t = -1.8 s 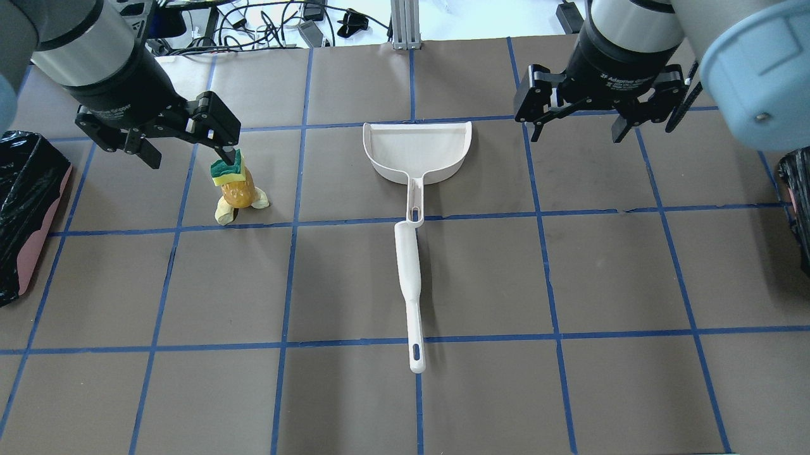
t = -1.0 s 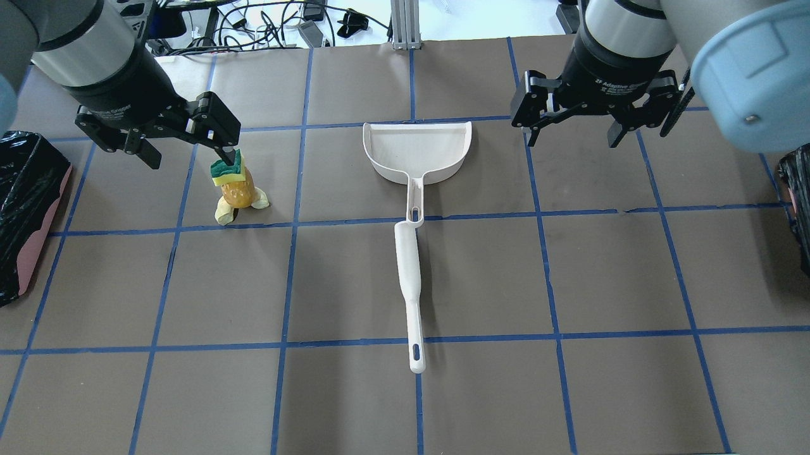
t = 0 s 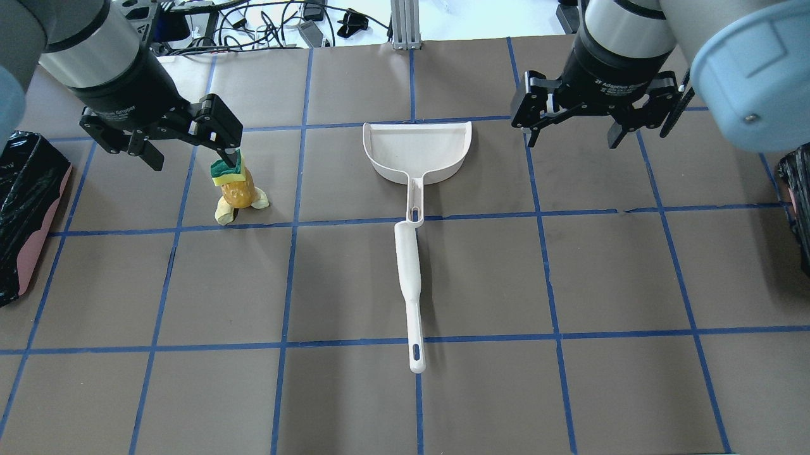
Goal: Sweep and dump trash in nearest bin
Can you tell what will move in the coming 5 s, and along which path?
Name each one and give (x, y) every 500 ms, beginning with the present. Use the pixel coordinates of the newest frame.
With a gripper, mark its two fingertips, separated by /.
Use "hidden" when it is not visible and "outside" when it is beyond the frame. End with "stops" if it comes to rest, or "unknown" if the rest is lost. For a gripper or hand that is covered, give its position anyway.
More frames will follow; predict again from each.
robot's left gripper: (167, 166)/(234, 163) (165, 166)/(232, 163) (161, 163)/(227, 158) (185, 144)/(246, 139) (247, 137)/(304, 134) (313, 141)/(366, 139) (356, 154)/(407, 152) (377, 171)/(426, 167) (392, 189)/(439, 190) (397, 198)/(441, 203) (408, 207)/(438, 209)
robot's right gripper: (533, 140)/(607, 142) (532, 142)/(607, 144) (524, 158)/(597, 158) (518, 195)/(587, 194) (509, 222)/(571, 222) (481, 248)/(541, 250) (438, 287)/(495, 289) (398, 332)/(452, 330) (389, 346)/(442, 342) (392, 348)/(437, 344) (407, 348)/(422, 347)

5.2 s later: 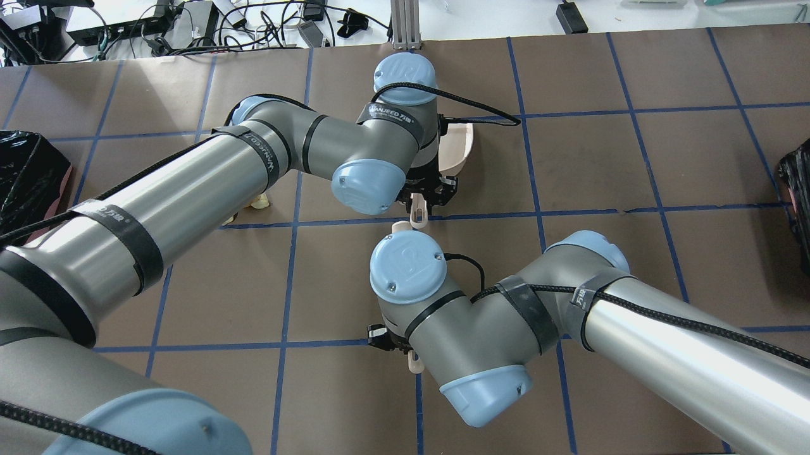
white dustpan: (419, 158) (426, 155) (429, 147) (425, 128) (389, 91) (317, 63) (230, 55) (166, 76) (130, 111) (104, 154) (117, 171)
white hand brush: (408, 293) (414, 286) (425, 279) (442, 270) (449, 258) (413, 224) (373, 200) (344, 202) hidden hidden hidden
robot's left gripper: (412, 210)/(434, 212) (415, 200)/(432, 201) (415, 199)/(432, 201) (410, 184)/(427, 187) (361, 135)/(378, 138) (271, 105)/(289, 109) (171, 98)/(189, 103) (83, 115)/(97, 123) (29, 143)/(35, 156) (2, 168)/(3, 184) (24, 173)/(22, 189)
robot's right gripper: (408, 348)/(422, 347) (409, 345)/(423, 344) (406, 327)/(421, 330) (413, 313)/(426, 320) (410, 300)/(421, 310) (380, 255)/(388, 265) (348, 229)/(356, 239) (300, 238)/(309, 247) (256, 279)/(266, 286) (230, 310)/(242, 318) (221, 310)/(233, 317)

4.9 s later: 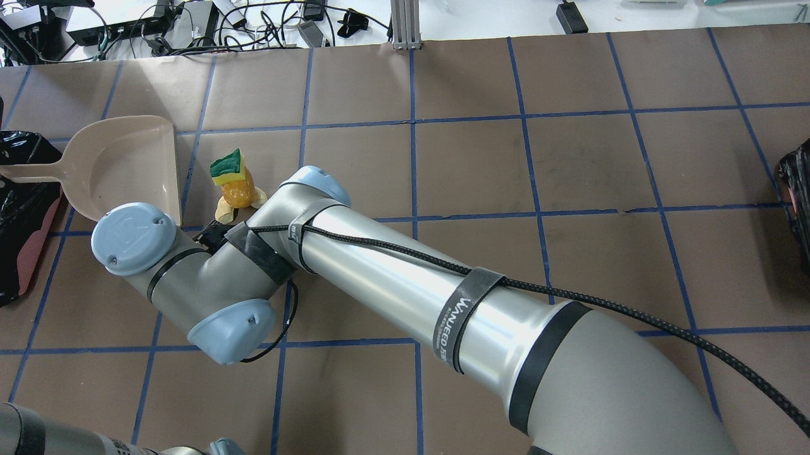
white dustpan: (114, 169) (127, 180) (140, 183) (153, 186) (164, 187) (168, 187) stops
white hand brush: hidden hidden hidden hidden hidden (237, 240) (222, 225) (202, 211) (201, 207) (234, 201) (266, 194)
yellow and green sponge: (228, 168) (228, 168) (228, 168) (228, 168) (228, 168) (227, 167) (217, 152) (202, 140) (187, 140) hidden hidden
orange bread roll: (238, 188) (238, 188) (238, 188) (238, 188) (237, 186) (235, 182) (223, 167) (206, 155) hidden hidden (191, 163)
pale yellow croissant: (239, 205) (239, 205) (239, 205) (239, 205) (238, 204) hidden hidden hidden hidden hidden (175, 207)
robot's left gripper: (19, 171)/(17, 187) (40, 175)/(36, 190) (71, 170)/(66, 185) (84, 176)/(80, 190) (95, 176)/(90, 190) (100, 176)/(95, 190) stops
robot's right gripper: (224, 312)/(236, 319) (208, 299)/(219, 306) (201, 298)/(212, 304) (200, 296)/(212, 302) (205, 293)/(217, 299) (210, 288)/(221, 295) (203, 267)/(216, 273) (185, 259)/(199, 259) (196, 260)/(210, 258) (220, 262)/(235, 262) (248, 249)/(262, 251)

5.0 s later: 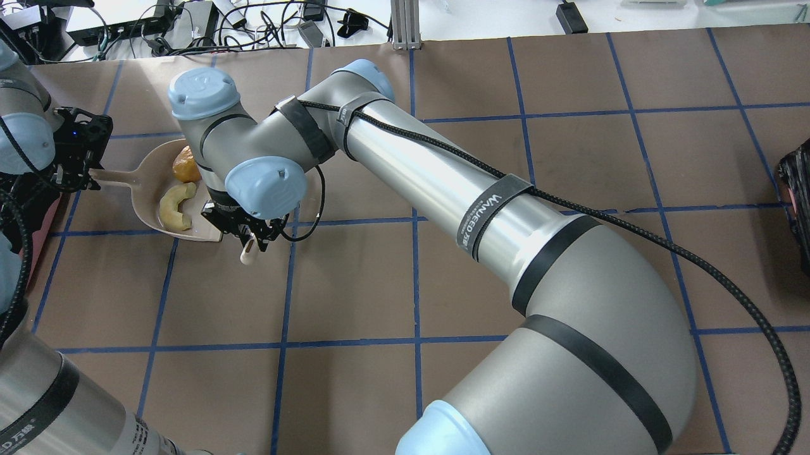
white dustpan: (171, 187) (171, 187) (171, 187) (171, 187) (171, 187) (171, 187) (174, 183) (145, 173) (91, 160) (33, 164) (0, 190)
white hand brush: (268, 193) (257, 185) (246, 177) (239, 174) (218, 172) (214, 167) (265, 178) (337, 224) (408, 293) (415, 306) (413, 310)
yellow and green sponge: hidden hidden hidden (216, 172) (208, 182) (203, 185) (206, 179) (179, 165) (126, 149) (45, 153) hidden
orange bread roll: (191, 163) (191, 163) (191, 163) (190, 163) (189, 165) (189, 165) (190, 158) (160, 146) (104, 132) hidden hidden
pale yellow croissant: (175, 207) (175, 207) (175, 207) (175, 207) (175, 208) (174, 209) (173, 204) (145, 195) (94, 184) hidden hidden
robot's left gripper: (106, 175)/(100, 188) (106, 175)/(101, 188) (107, 175)/(102, 188) (107, 175)/(102, 188) (106, 175)/(101, 188) (105, 175)/(100, 188) (103, 171)/(98, 184) (90, 165)/(86, 180) (10, 166)/(7, 182) outside outside
robot's right gripper: (248, 246)/(261, 248) (225, 216)/(237, 222) (226, 222)/(240, 223) (244, 229)/(257, 226) (244, 227)/(256, 220) (219, 220)/(233, 216) (254, 221)/(269, 219) (360, 295)/(376, 293) (417, 355)/(432, 353) (418, 364)/(433, 363) (414, 365)/(430, 365)

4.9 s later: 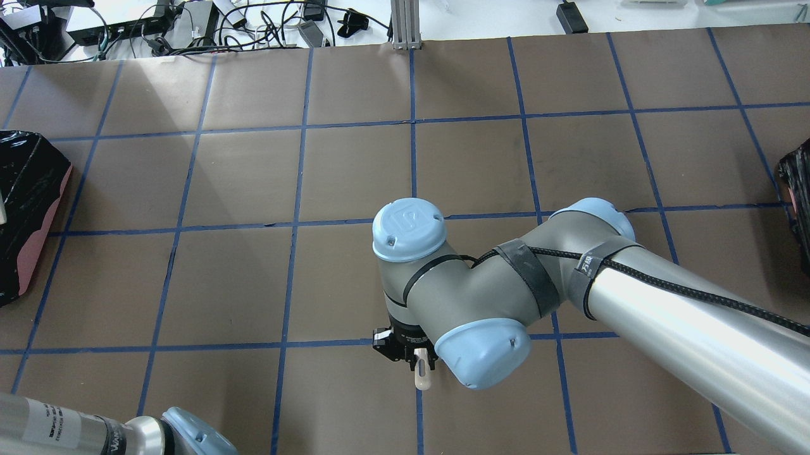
white dustpan: (0, 190) hidden hidden hidden hidden hidden hidden hidden hidden (25, 70) (99, 41)
robot's left gripper: outside outside outside outside outside outside outside outside outside outside outside/(2, 81)
robot's right gripper: (415, 366)/(430, 365) (414, 364)/(431, 363) (402, 363)/(445, 361) (399, 351)/(444, 348) (394, 277)/(451, 275) (455, 157)/(526, 162) (566, 109)/(641, 112) (570, 123)/(641, 127) (567, 131)/(637, 134) (564, 120)/(633, 123) (561, 121)/(630, 124)

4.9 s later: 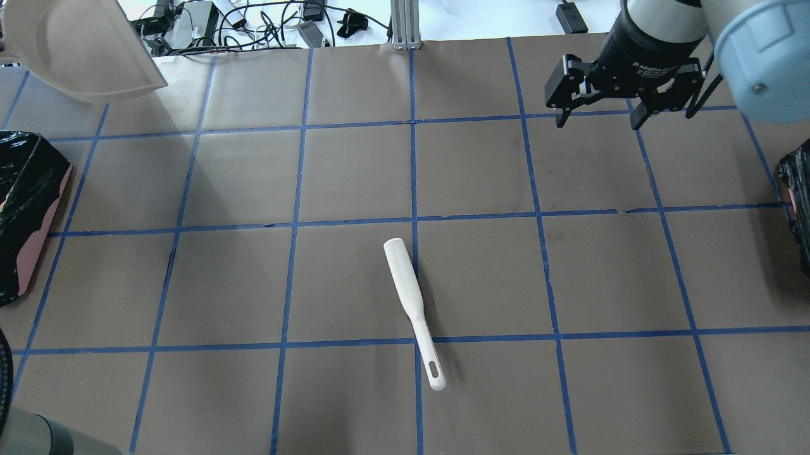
white dustpan: (73, 44) (198, 30) (304, 70) (391, 115) (416, 153) (418, 163) (416, 162) (413, 160) (408, 157) (411, 161) (415, 165)
robot's left gripper: outside (122, 70)/(139, 81) (272, 116)/(290, 120) (363, 167)/(381, 170) (391, 204)/(409, 207) (393, 213)/(411, 215) (394, 211)/(411, 213) (397, 209)/(414, 210) (398, 211)/(416, 211) (401, 215)/(418, 215) (402, 218)/(431, 219)

